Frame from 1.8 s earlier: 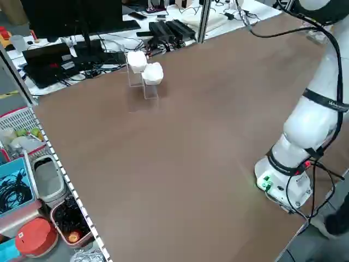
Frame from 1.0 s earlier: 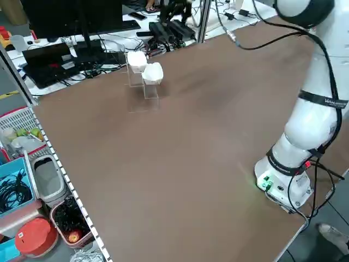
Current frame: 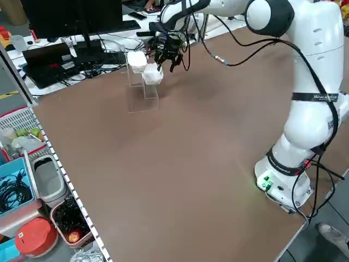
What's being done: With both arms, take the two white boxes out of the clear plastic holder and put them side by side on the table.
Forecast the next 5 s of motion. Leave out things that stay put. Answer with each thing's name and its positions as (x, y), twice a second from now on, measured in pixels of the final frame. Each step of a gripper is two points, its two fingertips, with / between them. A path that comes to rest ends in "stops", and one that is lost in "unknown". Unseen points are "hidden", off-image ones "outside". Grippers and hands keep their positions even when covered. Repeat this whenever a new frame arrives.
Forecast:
white box: (153, 73) (153, 73) (161, 71) (198, 66) (235, 60) (257, 61) (262, 65) (263, 67) stops
left gripper: (159, 70)/(171, 71) (159, 72)/(166, 73) (167, 72)/(170, 73) (205, 66)/(207, 67) (243, 59)/(245, 60) (263, 59)/(266, 60) (251, 56)/(255, 57) (223, 48)/(230, 50) (196, 41)/(205, 43) (164, 48)/(176, 51) (147, 55)/(157, 58)
right gripper: outside outside outside outside (276, 44)/(285, 46) (276, 46)/(285, 48) (275, 51)/(283, 53) (272, 55)/(281, 57) (270, 59)/(279, 61) (269, 65)/(277, 67) (269, 68)/(276, 69)

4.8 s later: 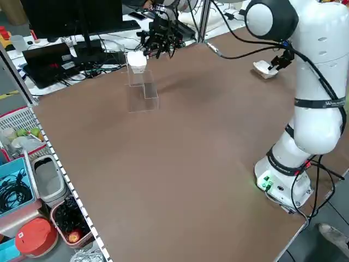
white box: (265, 69) (264, 67) (264, 64) (263, 58) (263, 48) (262, 40) (261, 35) (259, 34) (255, 40) (254, 45) (255, 46)
white box: (137, 61) (143, 58) (149, 55) (168, 53) (208, 52) (238, 54) (254, 59) (263, 63) (262, 65) stops
left gripper: (145, 55)/(157, 58) (150, 55)/(158, 57) (155, 55)/(159, 56) (174, 55)/(176, 56) (213, 55)/(215, 55) (243, 56)/(245, 57) (258, 60)/(260, 61) (262, 57)/(265, 58) (249, 45)/(255, 46) (230, 33)/(239, 31) (208, 25)/(219, 18)
right gripper: (269, 69)/(276, 70) (269, 66)/(274, 67) (268, 63)/(272, 64) (268, 58)/(271, 58) (269, 48)/(271, 48) (268, 40)/(270, 41) (267, 35)/(269, 36) (264, 35)/(266, 36) (261, 41)/(263, 42) (259, 44)/(263, 46) (258, 42)/(267, 45)

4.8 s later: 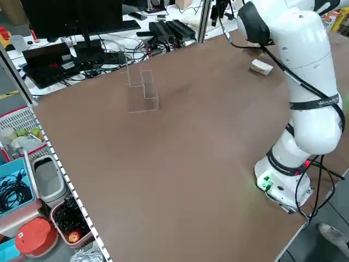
white box: (262, 67) (262, 67) (262, 67) (262, 67) (262, 67) (262, 67) (262, 67) (262, 67) (260, 65) (259, 63) (261, 58)
left gripper: (213, 26)/(224, 19) (200, 24)/(212, 17) (188, 22)/(201, 15) outside outside outside outside (186, 13)/(203, 8) (185, 12)/(202, 8) stops
right gripper: (258, 43)/(267, 46) (258, 40)/(268, 44) (258, 38)/(268, 42) (259, 37)/(269, 41) (260, 39)/(269, 41) (261, 40)/(269, 41) (261, 51)/(269, 51) (262, 62)/(269, 61) (262, 61)/(267, 61) (262, 61)/(265, 61) (264, 57)/(266, 57)

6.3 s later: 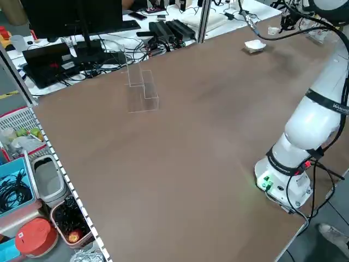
white box: (274, 32) (272, 35) (269, 38) (267, 41) stops
right gripper: (279, 32)/(281, 33) (276, 36)/(279, 37) (274, 39)/(277, 41) (273, 42)/(275, 44) (272, 41)/(275, 43) (273, 39)/(275, 42) (274, 34)/(278, 38) (279, 18)/(289, 24) outside outside outside

